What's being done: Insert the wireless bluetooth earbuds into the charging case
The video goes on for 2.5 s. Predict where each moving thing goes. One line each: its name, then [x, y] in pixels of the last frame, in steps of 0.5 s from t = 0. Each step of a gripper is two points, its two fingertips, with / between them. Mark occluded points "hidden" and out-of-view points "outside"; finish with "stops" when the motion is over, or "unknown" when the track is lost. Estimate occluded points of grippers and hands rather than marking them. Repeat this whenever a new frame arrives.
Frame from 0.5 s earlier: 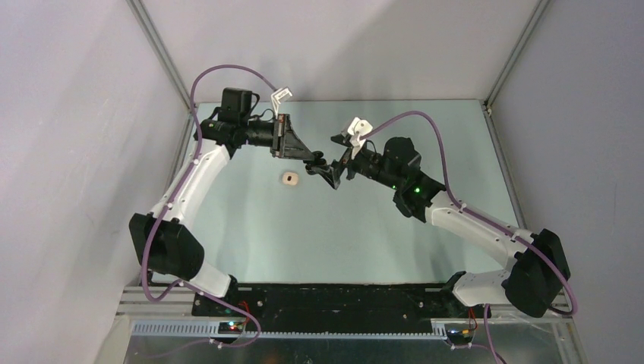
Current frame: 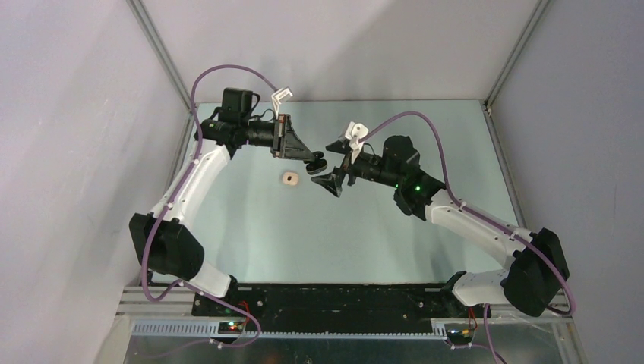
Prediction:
black charging case: [316, 163] [321, 189] [328, 214] stops
robot's left gripper: [314, 157]/[315, 157] [316, 183]/[318, 183] [329, 208]/[330, 209] [331, 203]/[332, 204] [319, 173]/[331, 187] [243, 128]/[272, 135]
robot's right gripper: [312, 177]/[325, 148] [344, 170]/[359, 146] [355, 178]/[371, 157] [356, 178]/[372, 158] [361, 174]/[379, 155] [391, 138]/[422, 130]

